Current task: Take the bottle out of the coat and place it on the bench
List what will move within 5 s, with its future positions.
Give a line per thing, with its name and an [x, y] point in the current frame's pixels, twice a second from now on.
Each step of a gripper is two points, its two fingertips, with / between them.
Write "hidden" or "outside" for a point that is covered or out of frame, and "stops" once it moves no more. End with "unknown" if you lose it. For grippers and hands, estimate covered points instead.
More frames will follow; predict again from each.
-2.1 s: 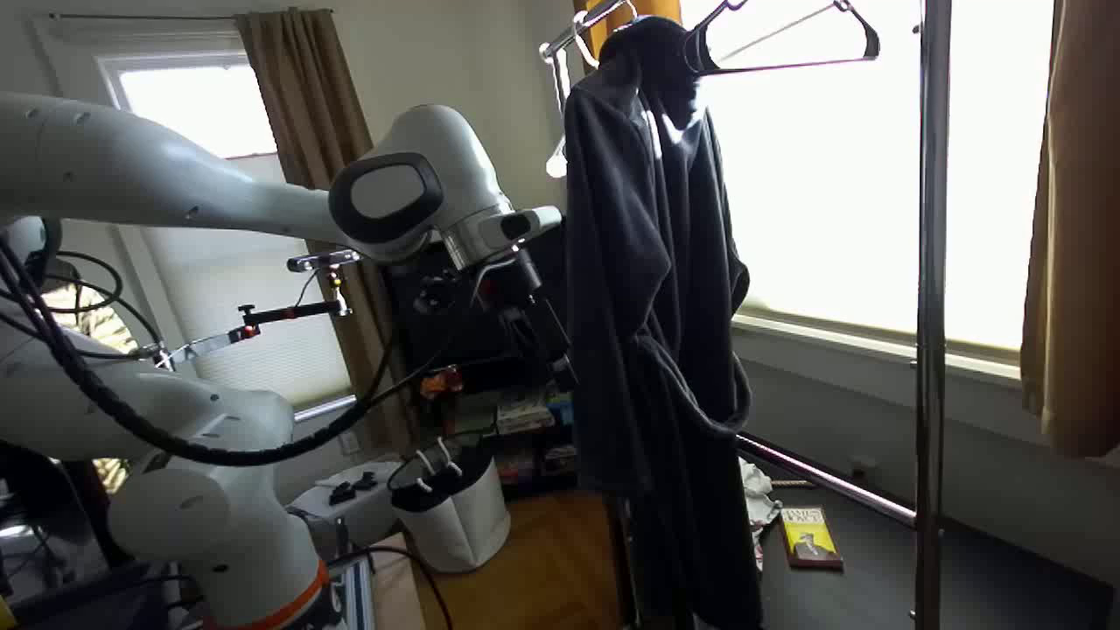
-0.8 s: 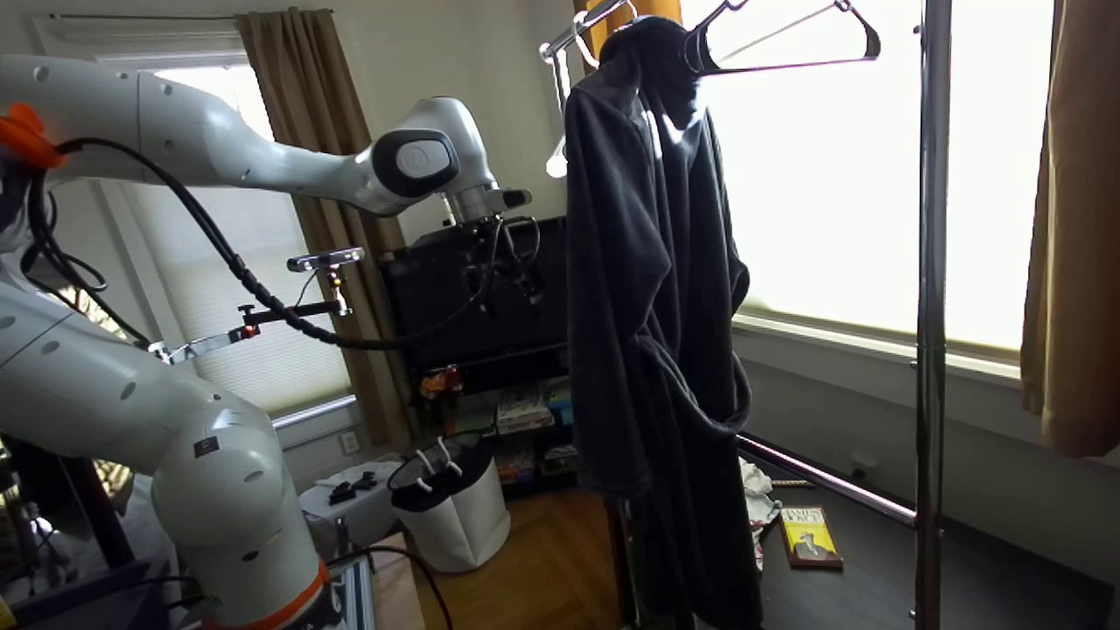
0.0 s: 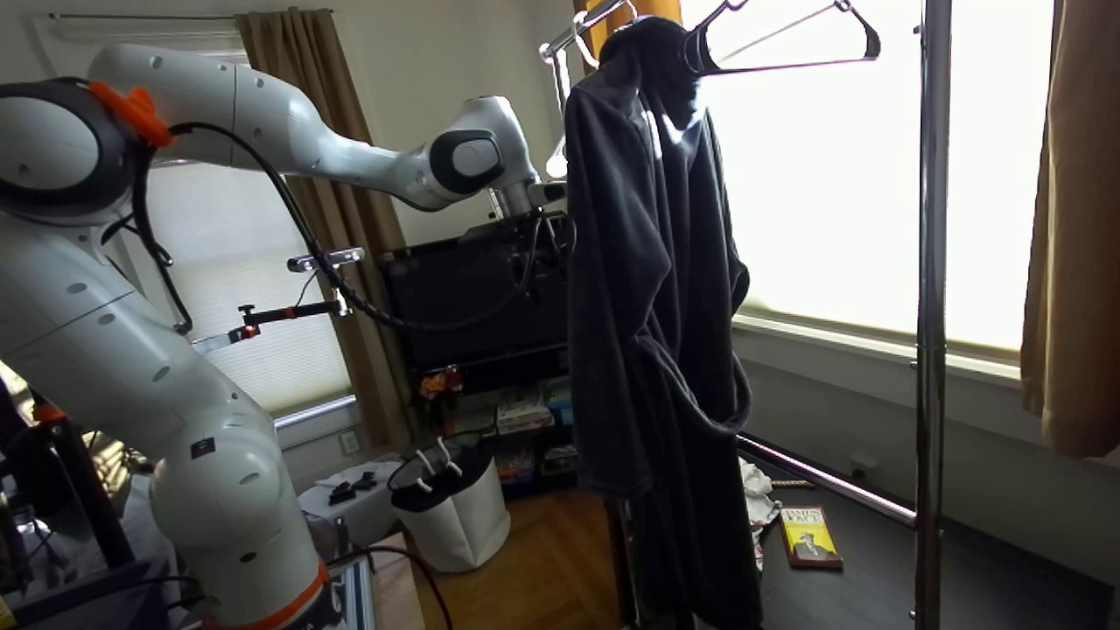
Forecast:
dark gray coat: [663, 324] [668, 324] [679, 324] stops
gripper: [577, 305]/[543, 307] [621, 325]/[595, 322] [633, 347]/[617, 344] [637, 333]/[627, 332] [654, 331]/[644, 329] [673, 339]/[656, 333] [638, 339]/[618, 333] [670, 349]/[651, 343] [680, 356]/[665, 351] [677, 356]/[669, 353] [667, 340]/[660, 338]

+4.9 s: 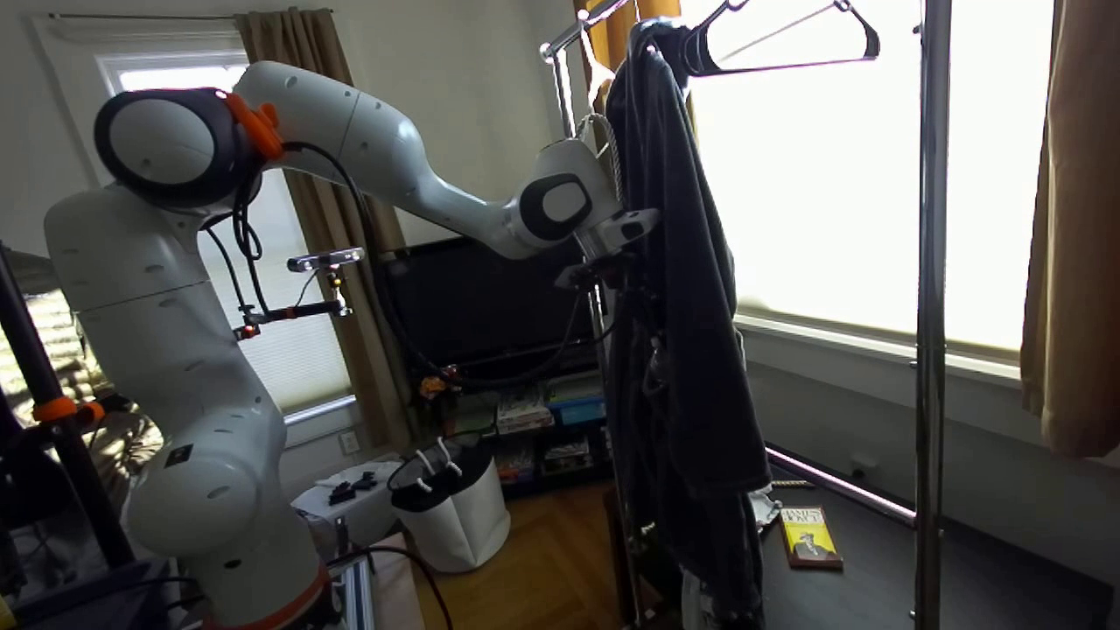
clear plastic bottle: [658, 387] [642, 341] [603, 314] [549, 346] [568, 442] [587, 489] [599, 582] hidden hidden hidden hidden
gripper: [670, 345]/[663, 343] [636, 297]/[629, 296] [581, 253]/[577, 255] [534, 295]/[531, 294] [560, 400]/[558, 390] [583, 454]/[583, 441] [600, 539]/[598, 521] [663, 591]/[662, 568] [711, 596]/[707, 574] [788, 614]/[777, 592] outside/[803, 615]

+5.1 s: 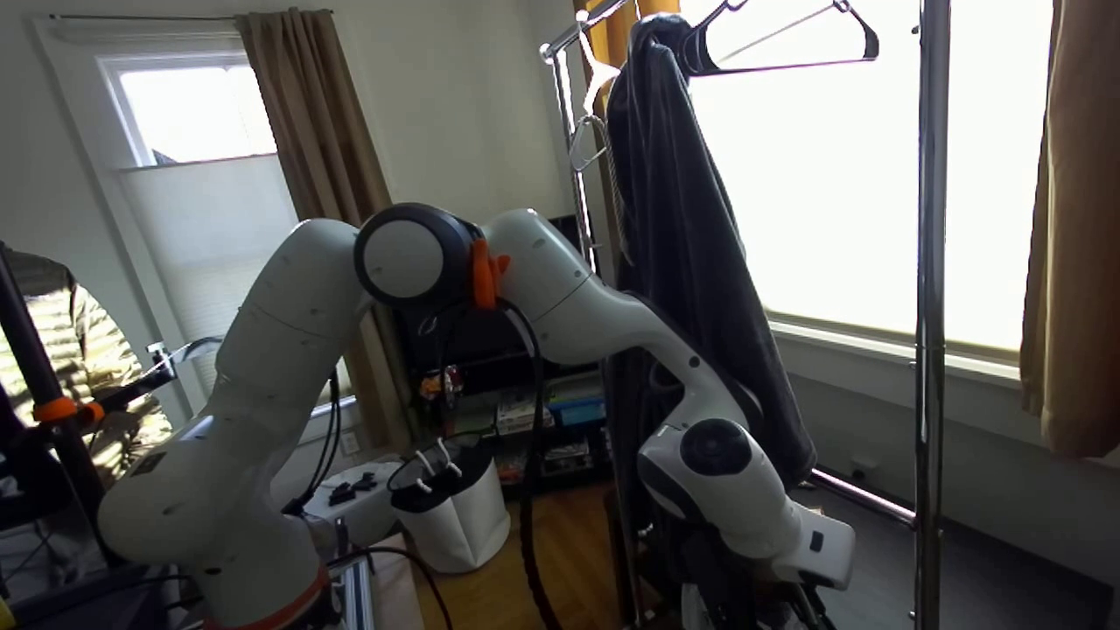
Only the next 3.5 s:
clear plastic bottle: hidden [849, 626] [864, 622] [870, 617] stops
gripper: outside/[808, 615] [846, 616]/[830, 598] [868, 622]/[851, 605] [865, 614]/[847, 600] [876, 623]/[831, 586] outside/[757, 584] outside/[682, 589] [656, 623]/[631, 569]

